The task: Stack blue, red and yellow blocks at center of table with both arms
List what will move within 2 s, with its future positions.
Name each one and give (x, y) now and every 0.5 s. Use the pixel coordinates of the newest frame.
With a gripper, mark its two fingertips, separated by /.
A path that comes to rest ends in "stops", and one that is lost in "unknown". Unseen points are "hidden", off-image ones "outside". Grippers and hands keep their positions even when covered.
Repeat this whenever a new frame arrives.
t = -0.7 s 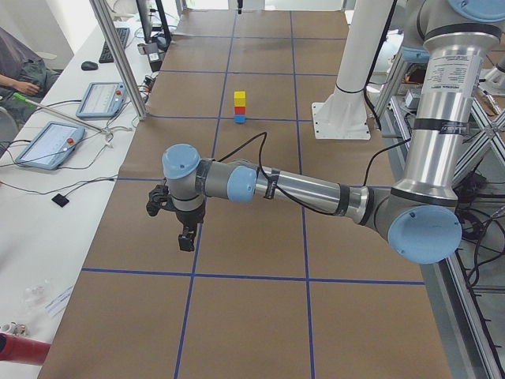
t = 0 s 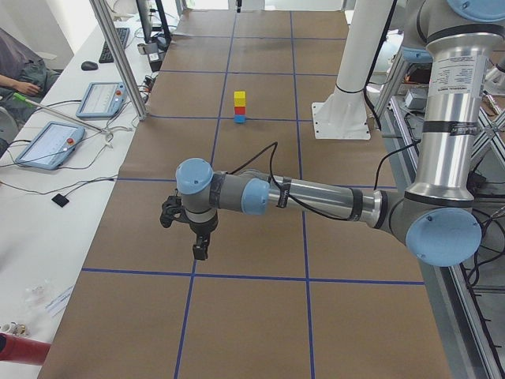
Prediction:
robot's left gripper: (206, 257)/(213, 231) (213, 256)/(220, 229) (217, 255)/(223, 229) (214, 253)/(221, 227) (210, 249)/(218, 224)

